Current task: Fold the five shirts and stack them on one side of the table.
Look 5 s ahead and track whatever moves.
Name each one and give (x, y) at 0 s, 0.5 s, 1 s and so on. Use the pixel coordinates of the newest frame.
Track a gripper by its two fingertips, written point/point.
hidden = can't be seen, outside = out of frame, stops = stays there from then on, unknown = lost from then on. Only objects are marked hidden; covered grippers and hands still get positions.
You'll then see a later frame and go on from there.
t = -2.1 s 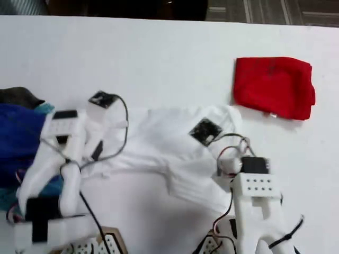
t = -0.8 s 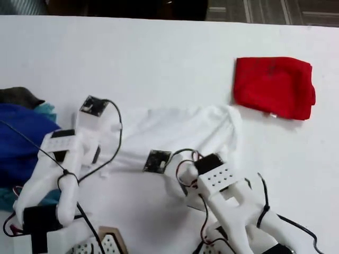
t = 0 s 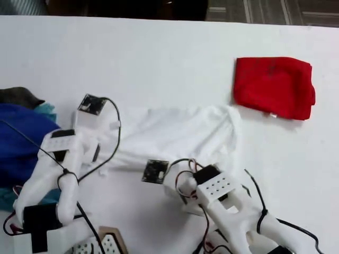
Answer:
white shirt: (166, 147) (165, 146) (163, 143) (159, 138) (158, 136) stops
left gripper: (92, 138)/(96, 139) (92, 138)/(96, 139) (92, 138)/(96, 139) (92, 138)/(96, 139) (92, 138)/(96, 139) (92, 138)/(96, 139) (92, 138)/(96, 139) (89, 132)/(93, 133) (104, 137)/(108, 139) (123, 146)/(127, 148) (96, 144)/(100, 146)
right gripper: (180, 199)/(184, 189) (182, 183)/(184, 180) (189, 161)/(191, 157) (198, 133)/(201, 129) (203, 115)/(207, 112) (209, 119)/(217, 112) (202, 133)/(210, 126) (204, 136)/(211, 131) (210, 137)/(217, 132) (216, 137)/(223, 133) (219, 139)/(225, 134)

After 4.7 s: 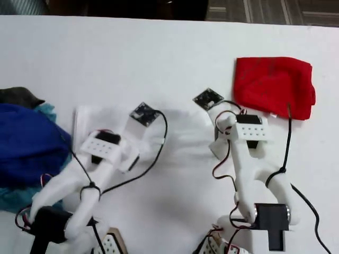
dark blue shirt: (29, 146) (29, 146) (24, 144) (8, 153) (10, 151) (10, 151) (5, 153) (3, 157) stops
teal shirt: (36, 166) (36, 166) (36, 166) (35, 167) (35, 167) (35, 167) (29, 170) (28, 172) stops
left gripper: (130, 149)/(135, 151) (74, 141)/(78, 142) (36, 160)/(40, 160) outside outside (56, 152)/(61, 153) (27, 158)/(32, 159) (32, 149)/(38, 149) (62, 143)/(85, 148) (66, 149)/(90, 152) (76, 149)/(80, 150)
right gripper: (219, 138)/(225, 133) (218, 140)/(225, 135) (218, 141)/(225, 137) (219, 140)/(225, 135) (220, 133)/(226, 129) (220, 133)/(226, 129) (220, 132)/(227, 127) (231, 138)/(238, 134) (251, 151)/(258, 149) (251, 154)/(258, 151) (251, 156)/(258, 153)

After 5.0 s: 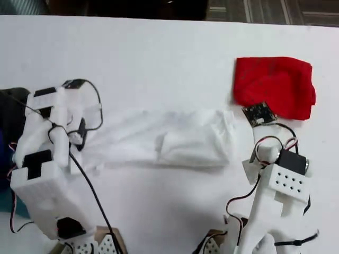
white shirt: (152, 139) (145, 138) (158, 137) (176, 135) (179, 137) stops
left gripper: (76, 149)/(80, 150) (74, 135)/(78, 136) (121, 129)/(125, 131) (190, 126)/(194, 129) (206, 130)/(210, 133) (182, 111)/(192, 116) (171, 123)/(179, 128) (199, 142)/(203, 146) (176, 116)/(181, 119) (179, 133)/(184, 136) (190, 130)/(195, 134)
right gripper: (251, 156)/(258, 153) (252, 167)/(259, 166) (256, 170)/(263, 171) stops

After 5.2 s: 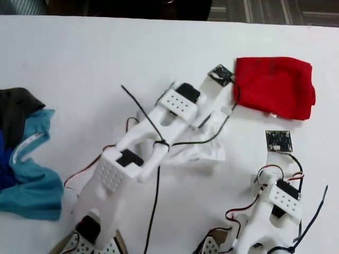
left gripper: (195, 123)/(202, 128) (197, 117)/(203, 121) (199, 112)/(204, 115) (205, 123)/(209, 126) (211, 138)/(215, 141) (218, 153)/(222, 156) (213, 149)/(217, 153) (211, 151)/(215, 155) (212, 165)/(217, 170) (201, 166)/(205, 170) (193, 131)/(198, 134)

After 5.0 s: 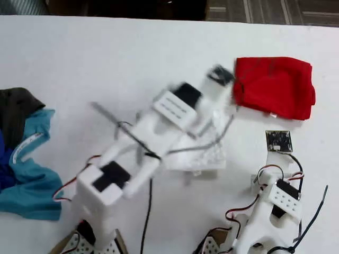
white shirt: (181, 138) (181, 138) (181, 138) (181, 138) (181, 138) (181, 138) (181, 138) (185, 133) (207, 110) (234, 98) (262, 86)
left gripper: (193, 131)/(198, 134) (150, 110)/(155, 112) (138, 110)/(143, 112) (137, 107)/(142, 109) (136, 104)/(140, 106) (126, 103)/(131, 105) (111, 103)/(116, 105) (102, 107)/(107, 108) (93, 144)/(97, 146) (93, 149)/(98, 150) (94, 154)/(98, 155)
right gripper: (258, 169)/(264, 170) (244, 152)/(251, 152) (210, 107)/(217, 106) (210, 109)/(217, 108) (210, 111)/(218, 109) (205, 122)/(217, 119) (196, 139)/(215, 133) (202, 133)/(209, 131) (226, 103)/(231, 101) (253, 93)/(257, 91) (279, 82)/(284, 80)

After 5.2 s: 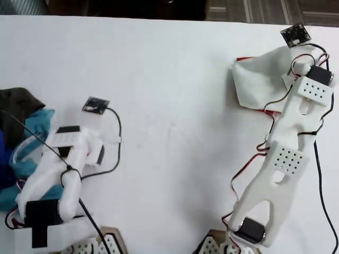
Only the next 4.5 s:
left gripper: (94, 156)/(99, 157) (94, 157)/(99, 158) (94, 157)/(99, 158) (94, 157)/(99, 158) (94, 157)/(99, 158) (94, 157)/(99, 158) (94, 157)/(99, 158) (94, 156)/(99, 158) (85, 151)/(90, 153) (41, 133)/(46, 134)
right gripper: (290, 78)/(295, 76) (297, 70)/(311, 66) (286, 71)/(297, 71) (293, 66)/(302, 66) (299, 58)/(306, 58) (291, 52)/(298, 52) (251, 97)/(259, 95) (206, 157)/(211, 155) (202, 164)/(207, 162) (204, 164)/(209, 161)

